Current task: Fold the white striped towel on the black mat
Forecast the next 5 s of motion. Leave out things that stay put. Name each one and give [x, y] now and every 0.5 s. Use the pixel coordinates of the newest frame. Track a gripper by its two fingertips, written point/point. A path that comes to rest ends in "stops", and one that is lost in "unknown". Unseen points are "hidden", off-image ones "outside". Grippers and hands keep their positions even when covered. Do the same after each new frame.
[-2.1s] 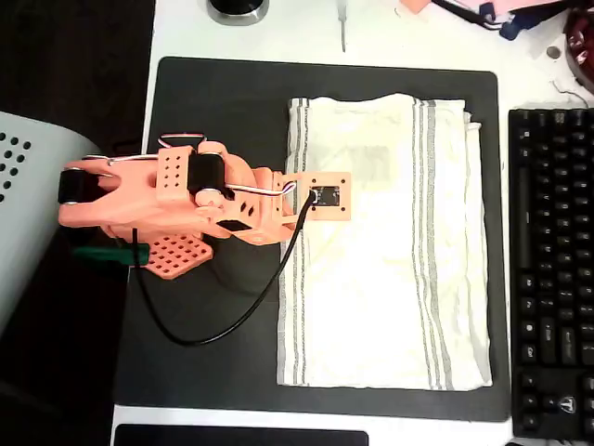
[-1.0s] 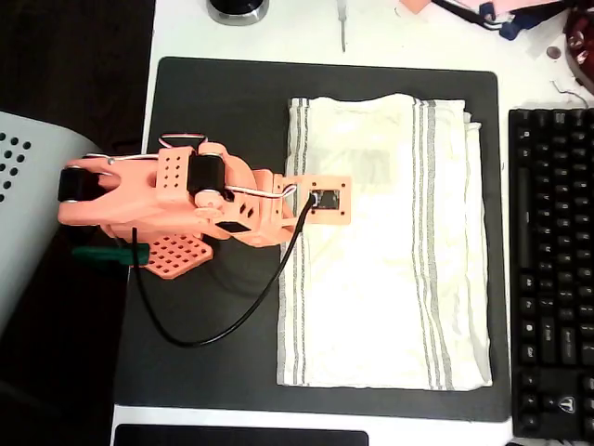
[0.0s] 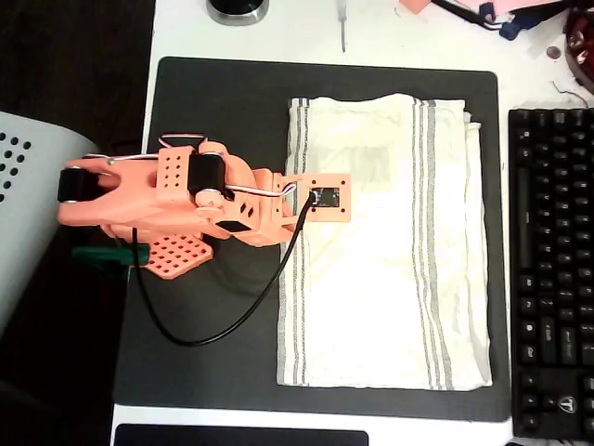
pink robot gripper: [284, 211]/[284, 221] [293, 175]/[294, 185] [317, 125]/[320, 134] [355, 89]/[358, 98] [358, 93]/[364, 108] [358, 95]/[365, 116] [362, 96]/[370, 122] [370, 94]/[379, 120] [374, 96]/[389, 119] [375, 97]/[390, 116] [378, 98]/[388, 113]

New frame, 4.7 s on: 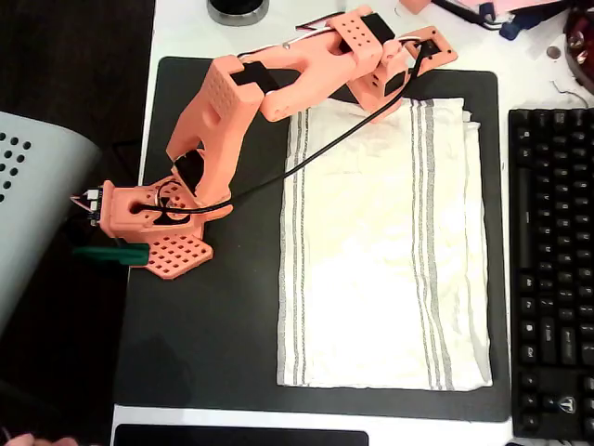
white striped towel: [383, 243] [384, 249] [384, 240] [384, 226] [389, 238] [393, 253] [396, 268] stops
pink robot gripper: [376, 97]/[390, 115] [379, 99]/[387, 111] [381, 85]/[386, 94] [387, 83]/[391, 92] [394, 146]/[396, 156] [386, 226]/[386, 236] [378, 306]/[375, 316] [370, 328]/[364, 340] [362, 335]/[354, 351] [379, 263]/[369, 286] [428, 196]/[424, 225]

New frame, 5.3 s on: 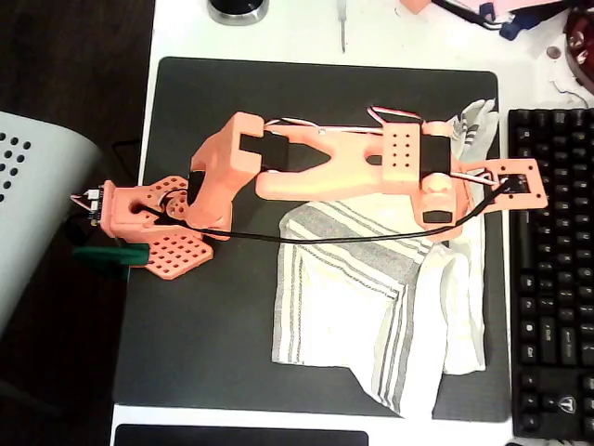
white striped towel: [397, 272] [397, 273] [398, 267] [390, 288] [381, 306] [383, 302] stops
pink robot gripper: [436, 202]/[441, 238] [435, 207]/[450, 249] [422, 178]/[425, 189] [353, 226]/[351, 236] [304, 324]/[299, 335] [311, 333]/[302, 351] [313, 307]/[302, 331] [325, 269]/[318, 293] [366, 291]/[359, 317] [360, 312]/[351, 334] [370, 282]/[367, 296]

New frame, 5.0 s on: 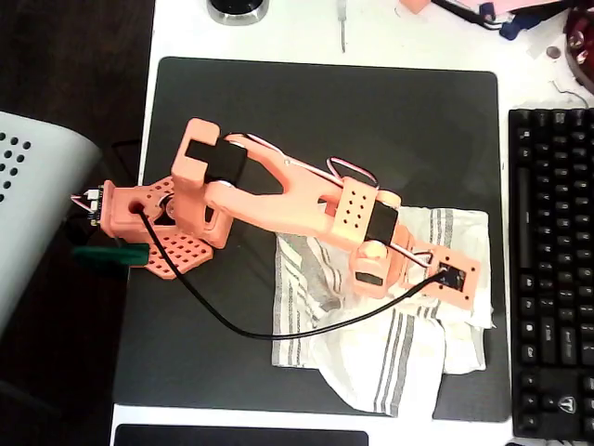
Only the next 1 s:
pink robot gripper: [370, 282]/[367, 296] [365, 314]/[355, 336] [346, 305]/[338, 327]

